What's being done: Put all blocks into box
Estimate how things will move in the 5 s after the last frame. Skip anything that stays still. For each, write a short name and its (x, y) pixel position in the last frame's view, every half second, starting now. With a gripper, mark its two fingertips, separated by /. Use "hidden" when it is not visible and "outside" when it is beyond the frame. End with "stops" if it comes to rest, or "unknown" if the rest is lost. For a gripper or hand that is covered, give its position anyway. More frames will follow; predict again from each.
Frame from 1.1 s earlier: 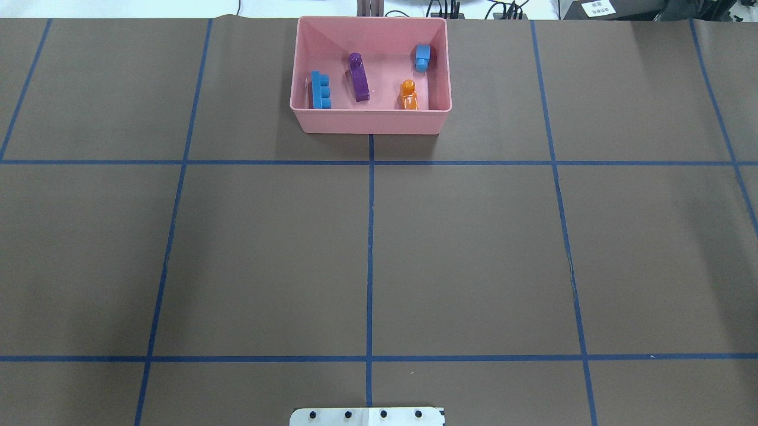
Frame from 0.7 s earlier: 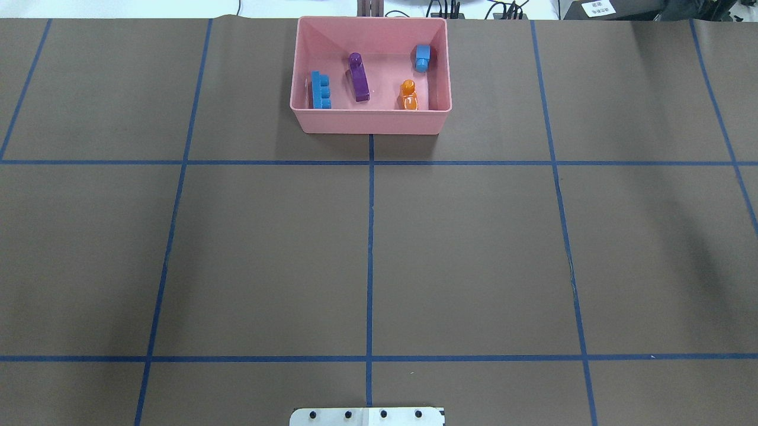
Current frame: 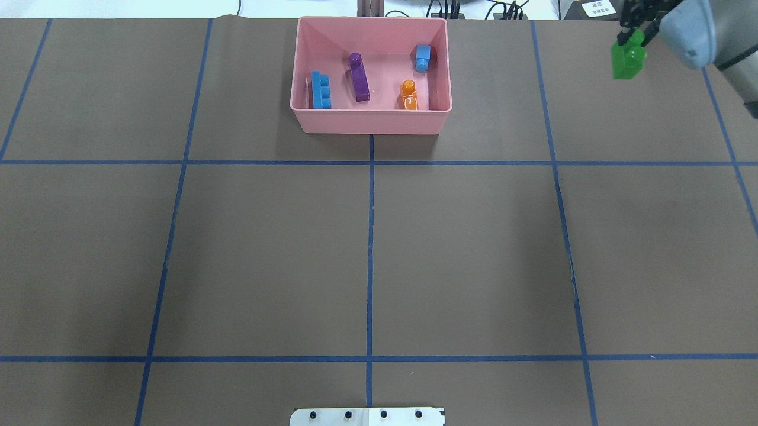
green toy block: (628, 57) (514, 38) (426, 54) (382, 78) (362, 99) stops
robot's right gripper: (615, 40)/(634, 41) (496, 23)/(514, 26) (423, 41)/(439, 46) (376, 67)/(392, 71) (346, 72)/(375, 80) (348, 59)/(391, 71) (421, 50)/(466, 57) (541, 64)/(585, 62) (677, 101)/(720, 92) outside outside

